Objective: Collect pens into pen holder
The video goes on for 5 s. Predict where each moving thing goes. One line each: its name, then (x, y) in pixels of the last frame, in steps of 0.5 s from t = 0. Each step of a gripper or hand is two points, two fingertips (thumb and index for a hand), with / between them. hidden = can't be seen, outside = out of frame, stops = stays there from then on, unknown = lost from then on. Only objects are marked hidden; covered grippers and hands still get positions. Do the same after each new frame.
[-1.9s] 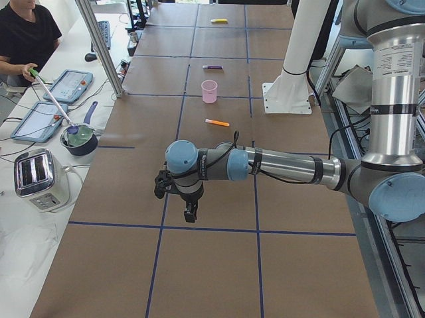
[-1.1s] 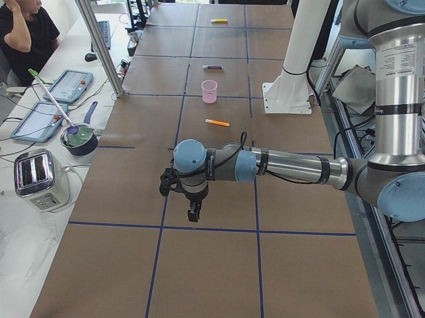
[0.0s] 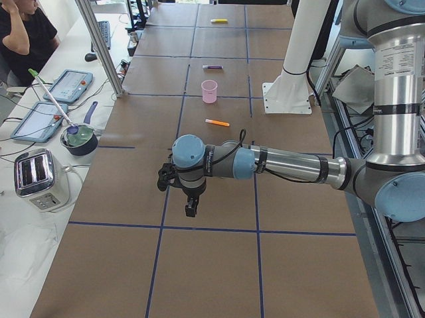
green highlighter pen: hidden hidden (212, 172) (212, 172) (212, 172) (212, 172) (209, 164) (206, 157) (203, 140) (198, 103) (195, 72)
person's hand: (12, 8)/(9, 1) outside outside outside outside outside outside outside (28, 29)/(32, 36) (32, 53)/(33, 60) (36, 72)/(35, 79)
robot's left gripper: (194, 212)/(199, 189) (192, 201)/(199, 180) (197, 187)/(205, 169) (205, 179)/(213, 164) (206, 177)/(214, 163) (207, 177)/(215, 165) (208, 175)/(214, 167) (209, 170)/(211, 168) (198, 136)/(200, 133) (190, 90)/(192, 88) (193, 72)/(195, 70)

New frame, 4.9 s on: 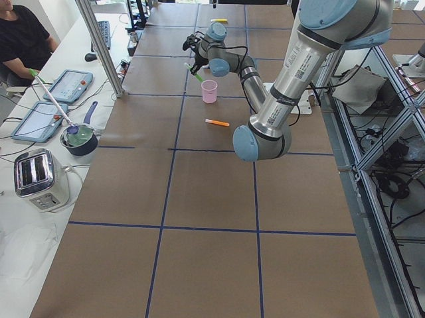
robot's left gripper: (193, 74)/(195, 72) (201, 71)/(202, 69) (206, 77)/(207, 75) (206, 81)/(209, 76) (201, 80)/(207, 70) (195, 100)/(202, 89) (192, 108)/(198, 96) (190, 119)/(195, 105) (190, 124)/(196, 110) stops
robot's right gripper: (215, 11)/(213, 7) (215, 11)/(213, 7) (213, 11)/(212, 7) (213, 11)/(211, 7) (214, 12)/(212, 8) (213, 14)/(212, 9) (212, 17)/(211, 11) (214, 21)/(213, 16) (217, 24)/(216, 19) (218, 26)/(217, 22) (218, 26)/(218, 23)

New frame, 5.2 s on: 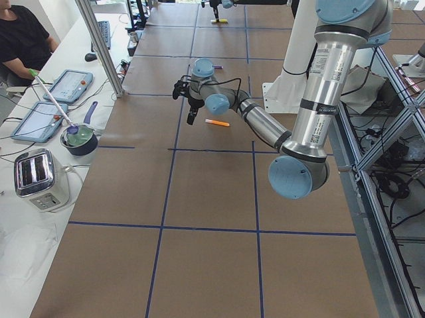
yellow highlighter pen: (218, 21) (209, 22) (200, 23) (200, 35) (202, 49) (203, 56) hidden hidden hidden hidden hidden
robot's left gripper: (190, 124)/(196, 110) (191, 123)/(196, 109) (191, 122)/(197, 108) (191, 121)/(197, 107) (191, 120)/(197, 106) (191, 119)/(196, 105) (191, 117)/(196, 103) (191, 117)/(197, 103) (196, 116)/(202, 103) (206, 120)/(211, 108) (211, 125)/(215, 113)
robot's right gripper: (218, 25)/(218, 24) (210, 23)/(209, 22) (199, 26)/(199, 26) (193, 34)/(192, 34) (193, 48)/(192, 47) (207, 62)/(206, 61) (208, 66)/(207, 66) (207, 71)/(206, 70) (208, 75)/(205, 71) (204, 71)/(200, 66) (198, 63)/(194, 58)

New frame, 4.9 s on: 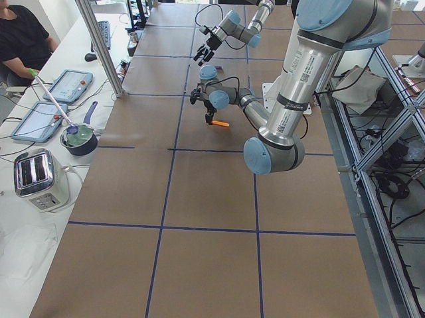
orange highlighter pen: (217, 123) (217, 123) (217, 123) (217, 123) (215, 118) (212, 108) (206, 88) (203, 72) (205, 72) stops
robot's left gripper: (211, 125)/(215, 113) (212, 124)/(216, 115) (213, 125)/(217, 116) (214, 126)/(217, 119) (216, 125)/(217, 123) (212, 115)/(213, 113) (203, 86)/(204, 84) (202, 71)/(203, 69) (205, 72)/(206, 70) stops
robot's right gripper: (198, 66)/(194, 61) (199, 55)/(195, 51) (200, 53)/(197, 49) (201, 52)/(197, 48) (202, 51)/(197, 47) (202, 46)/(198, 43) (201, 38)/(197, 36) stops

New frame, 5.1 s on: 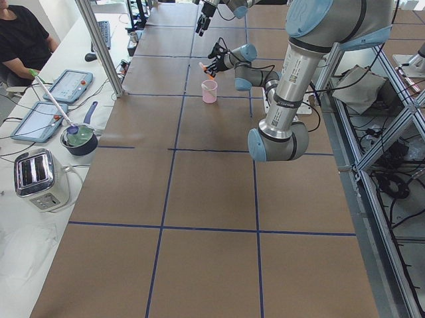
orange highlighter pen: (207, 72) (208, 90) hidden hidden hidden hidden hidden (208, 91) stops
robot's left gripper: (205, 72)/(206, 70) (205, 72)/(206, 69) (202, 77)/(204, 73) (191, 97)/(195, 90) (182, 124)/(187, 113) (171, 147)/(180, 135) (172, 157)/(181, 144) stops
robot's right gripper: (200, 37)/(197, 34) (200, 37)/(197, 34) (204, 40)/(202, 37) (210, 46)/(209, 41) (212, 57)/(211, 50) (210, 65)/(210, 58) (211, 68)/(211, 61) (212, 71)/(212, 64) (213, 71)/(213, 67) (214, 70)/(214, 69) (211, 68)/(211, 66)

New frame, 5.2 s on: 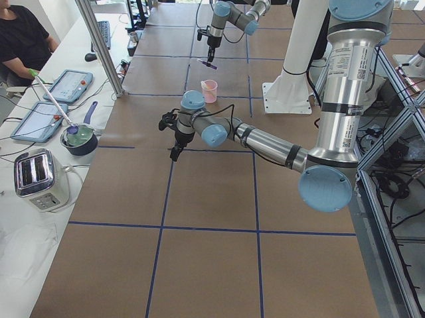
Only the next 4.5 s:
purple highlighter pen: (207, 64) (207, 64) (207, 68) (209, 76) (210, 84) (211, 88) stops
robot's left gripper: (174, 160)/(184, 147) (175, 160)/(184, 147) (175, 160)/(184, 147) (175, 159)/(184, 146) (175, 159)/(184, 145) (178, 167)/(188, 154) (180, 179)/(191, 165) (183, 198)/(189, 178) (186, 205)/(189, 183) (187, 208)/(191, 186)
robot's right gripper: (208, 67)/(208, 66) (206, 67)/(206, 66) (206, 71)/(207, 70) (205, 74)/(206, 73) (206, 76)/(208, 71) (206, 70)/(208, 64) (204, 63)/(206, 57) (199, 50)/(200, 44) (195, 31)/(195, 25) (193, 18)/(192, 12)

